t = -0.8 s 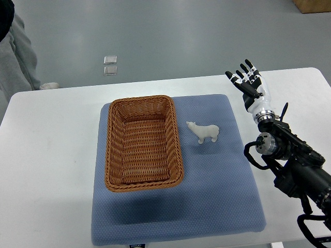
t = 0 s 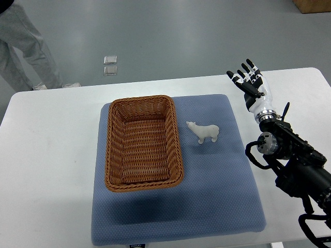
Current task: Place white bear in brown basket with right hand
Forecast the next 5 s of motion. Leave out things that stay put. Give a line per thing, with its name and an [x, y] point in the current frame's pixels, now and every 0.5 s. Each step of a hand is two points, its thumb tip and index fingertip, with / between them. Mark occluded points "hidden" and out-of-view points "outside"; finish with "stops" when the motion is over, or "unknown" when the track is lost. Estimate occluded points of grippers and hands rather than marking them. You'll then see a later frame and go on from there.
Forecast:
white toy bear: [203, 132] [203, 132] [203, 132] [203, 132] [203, 132] [203, 132] [203, 132] [203, 132] [203, 132] [204, 133] [202, 119]
white and black robot hand: [228, 72]/[248, 60] [231, 70]/[251, 57] [232, 66]/[252, 52] [225, 58]/[244, 37] [202, 76]/[203, 41] [202, 116]/[178, 86] [209, 135]/[183, 109] [210, 144]/[186, 117] [208, 143]/[191, 121] [207, 139]/[197, 123] [204, 126]/[195, 110]

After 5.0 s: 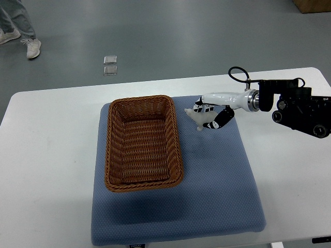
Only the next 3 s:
white toy bear: [202, 119] [161, 121] [129, 126] [134, 142] [137, 144] stops
white and black robot hand: [204, 126]/[195, 110] [165, 127]/[153, 111] [135, 132]/[120, 117] [140, 149]/[125, 134] [143, 149]/[125, 132] [144, 129]/[123, 101] [148, 76]/[146, 37]

